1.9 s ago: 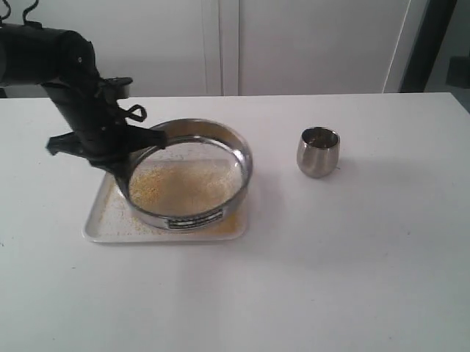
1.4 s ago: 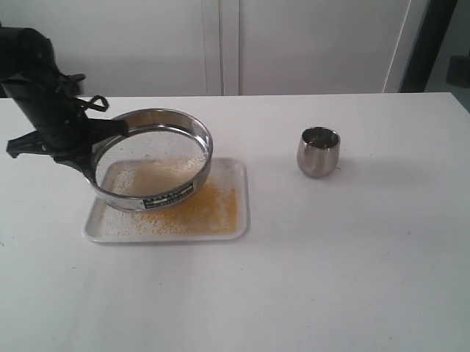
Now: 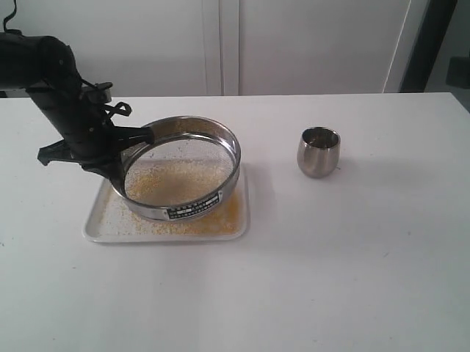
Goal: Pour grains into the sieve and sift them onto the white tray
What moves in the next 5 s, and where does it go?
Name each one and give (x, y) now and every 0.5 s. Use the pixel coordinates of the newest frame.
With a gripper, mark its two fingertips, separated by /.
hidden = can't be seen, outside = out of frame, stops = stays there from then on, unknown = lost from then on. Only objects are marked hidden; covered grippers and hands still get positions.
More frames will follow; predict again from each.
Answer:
round metal sieve: (178, 168) (181, 167) (261, 201) (305, 212) (327, 228) (333, 238) (336, 235) (335, 238) stops
robot's left gripper: (120, 175)/(126, 173) (126, 175)/(132, 173) (203, 191)/(210, 191) (244, 198)/(251, 197) (275, 207)/(281, 207) (275, 212)/(281, 212) (277, 212)/(283, 212) (270, 209)/(295, 211) (271, 203)/(296, 205) (261, 179)/(285, 182) (229, 167)/(231, 168)

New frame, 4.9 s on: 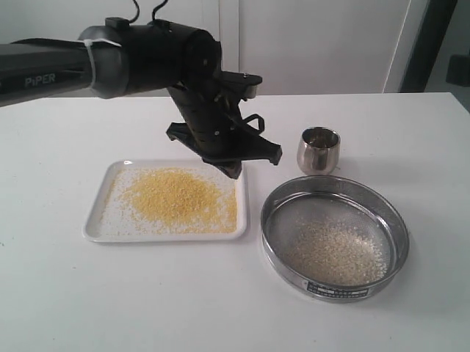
robot's left gripper: (241, 171)/(243, 171) (168, 151)/(171, 151) (102, 136)/(105, 136) (93, 126)/(97, 127) (74, 126)/(77, 127) (21, 134)/(25, 135) outside/(3, 136) outside outside outside outside

